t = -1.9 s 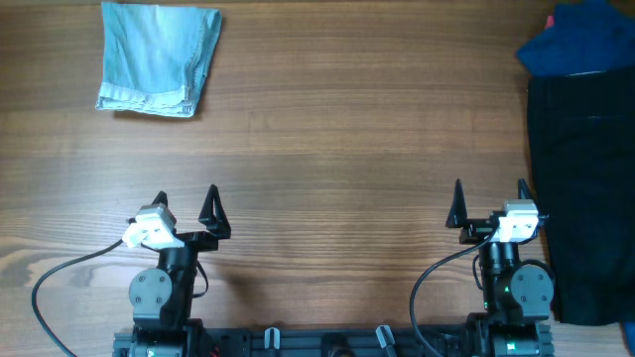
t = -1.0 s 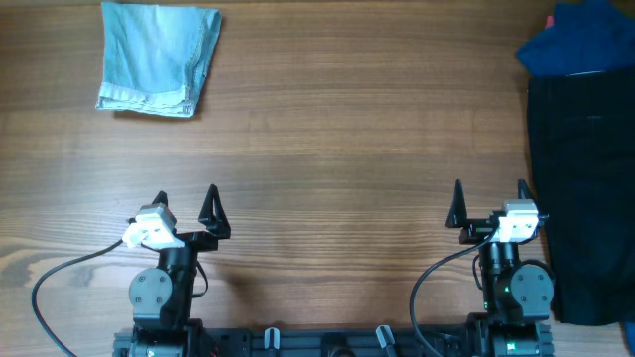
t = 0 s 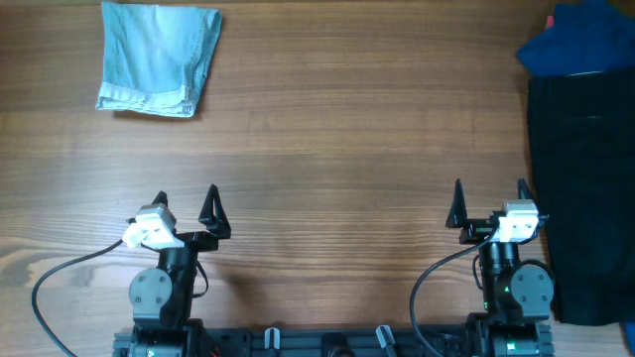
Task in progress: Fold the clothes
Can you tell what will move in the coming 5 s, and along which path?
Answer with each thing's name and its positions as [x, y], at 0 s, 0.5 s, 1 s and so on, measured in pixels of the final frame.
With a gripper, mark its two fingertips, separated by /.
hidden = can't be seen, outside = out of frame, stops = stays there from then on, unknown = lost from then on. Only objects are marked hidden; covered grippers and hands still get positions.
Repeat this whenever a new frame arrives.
robot's right gripper: [460, 181]/[517, 179] [460, 181]/[517, 179] [460, 181]/[517, 179] [460, 181]/[517, 179] [460, 181]/[517, 179] [460, 181]/[517, 179] [460, 181]/[517, 179] [427, 196]/[477, 171] [456, 86]/[512, 78] [463, 76]/[514, 76] [508, 82]/[561, 89]

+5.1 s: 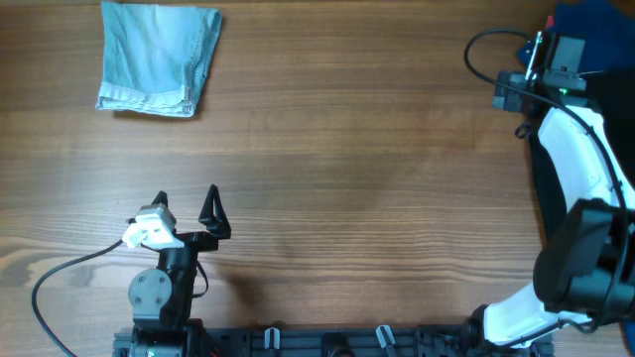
black shorts: [587, 196] [587, 196] [586, 195] [578, 191] [575, 190] [580, 195] [576, 190] [496, 161] [391, 156] [352, 163] [350, 165]
robot's right gripper: [509, 87]/[561, 92] [525, 108]/[572, 111] [530, 95]/[554, 99] [557, 73]/[558, 74] [512, 63]/[512, 63] [628, 94]/[628, 94] [523, 84]/[539, 87] [444, 58]/[444, 58] [229, 141]/[229, 141] [206, 176]/[220, 168] [374, 149]/[420, 167]

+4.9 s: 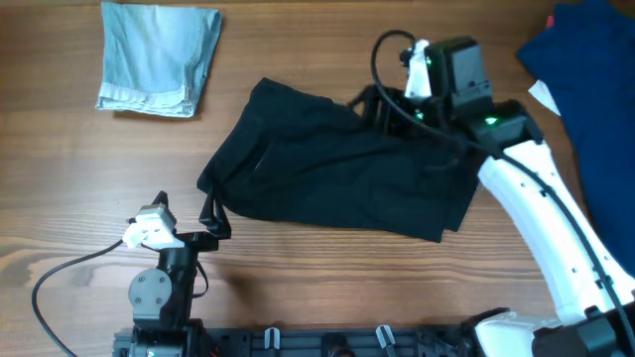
black shorts: [350, 165] [350, 165] [350, 165] [350, 165] [350, 165] [350, 165] [350, 165] [350, 165] [353, 167] [329, 184] [316, 205]
robot's left gripper: [164, 194]/[212, 188] [164, 194]/[212, 188] [225, 198]/[257, 208] [209, 180]/[250, 172] [187, 209]/[225, 181] [204, 193]/[220, 180] [211, 185]/[212, 185] [211, 187]/[211, 187] [211, 188]/[211, 188] [188, 176]/[188, 176] [114, 200]/[114, 200]
robot's right gripper: [349, 112]/[393, 120] [435, 190]/[475, 229] [412, 222]/[446, 257] [410, 216]/[444, 252] [408, 222]/[443, 257] [407, 228]/[443, 262] [409, 225]/[441, 262] [420, 221]/[447, 252] [424, 222]/[425, 222] [455, 193]/[456, 194] [537, 172]/[538, 173]

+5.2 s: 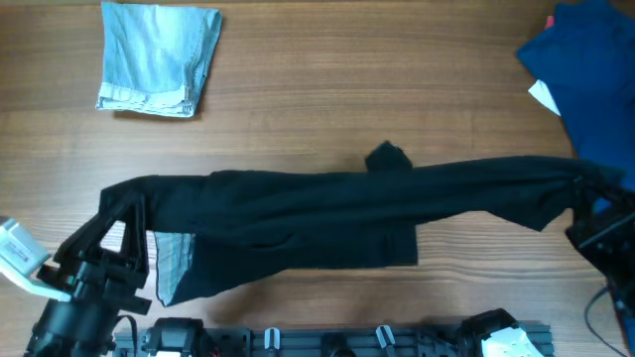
black shorts: [319, 212] [335, 228] [319, 175] [312, 184] [317, 193] [323, 196] [325, 198] [325, 199] [325, 199] [338, 188] [358, 173]
robot's left gripper: [133, 189]/[134, 189] [146, 187]/[147, 187] [175, 109]/[175, 109] [160, 142]/[160, 142] [173, 185]/[173, 185] [194, 224]/[194, 224] [161, 242]/[214, 224] [229, 226]/[229, 226] [229, 219]/[229, 219] [229, 184]/[229, 184] [274, 165]/[275, 164]
robot's right gripper: [578, 178]/[579, 179] [628, 166]/[629, 167] [430, 52]/[431, 53] [415, 99]/[416, 99] [426, 128]/[427, 129] [442, 166]/[443, 166] [425, 183]/[454, 189] [384, 171]/[406, 172] [392, 185]/[392, 185] [419, 189]/[419, 189] [478, 175]/[478, 176]

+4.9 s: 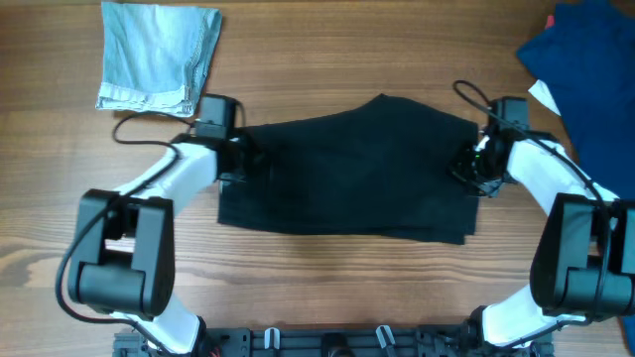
black shorts: [355, 173] [371, 173] [371, 173] [376, 173] [348, 174] [298, 167] [327, 166] [364, 170] [307, 164] [247, 157] [266, 159]
robot's left gripper: [258, 162]/[258, 162] [222, 158]/[247, 144] [215, 176]/[255, 162] [237, 176]/[261, 165] [256, 178]/[256, 178] [173, 151]/[174, 151] [306, 134]/[306, 134] [375, 144]/[375, 144] [241, 139]/[241, 138] [172, 133]/[173, 133] [275, 114]/[275, 114]
robot's right gripper: [458, 178]/[458, 178] [471, 136]/[500, 156] [464, 133]/[502, 157] [463, 135]/[501, 158] [463, 135]/[501, 159] [455, 149]/[491, 174] [433, 144]/[470, 167] [435, 157]/[459, 171] [437, 158]/[460, 171] [431, 155]/[456, 170] [430, 156]/[455, 171]

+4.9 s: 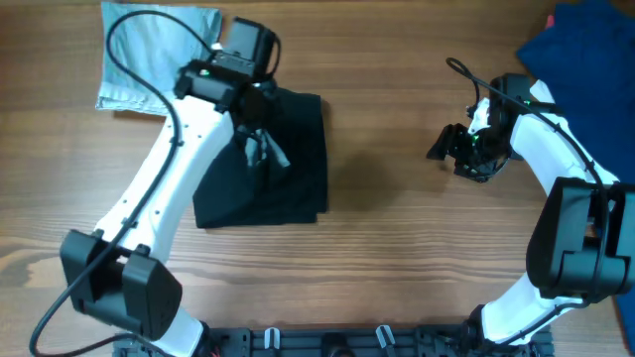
black shorts: [263, 160] [279, 159] [281, 156] [281, 156] [281, 156] [282, 155] [281, 155] [281, 155] [281, 155] [285, 141] [289, 127]
robot's left gripper: [259, 114]/[259, 114] [301, 138]/[302, 138] [306, 147]/[329, 146] [244, 164]/[245, 163] [251, 185]/[253, 184] [249, 185]/[257, 181] [240, 187]/[250, 181] [207, 172]/[230, 160] [199, 160]/[237, 145] [244, 155]/[258, 149] [254, 114]/[255, 114]
robot's right gripper: [430, 156]/[455, 171] [423, 157]/[448, 171] [422, 157]/[447, 171] [338, 115]/[338, 115] [299, 117]/[299, 117] [346, 96]/[348, 97] [322, 185]/[325, 185] [348, 156]/[374, 161] [387, 171]/[433, 170] [396, 182]/[443, 178] [395, 179]/[442, 176]

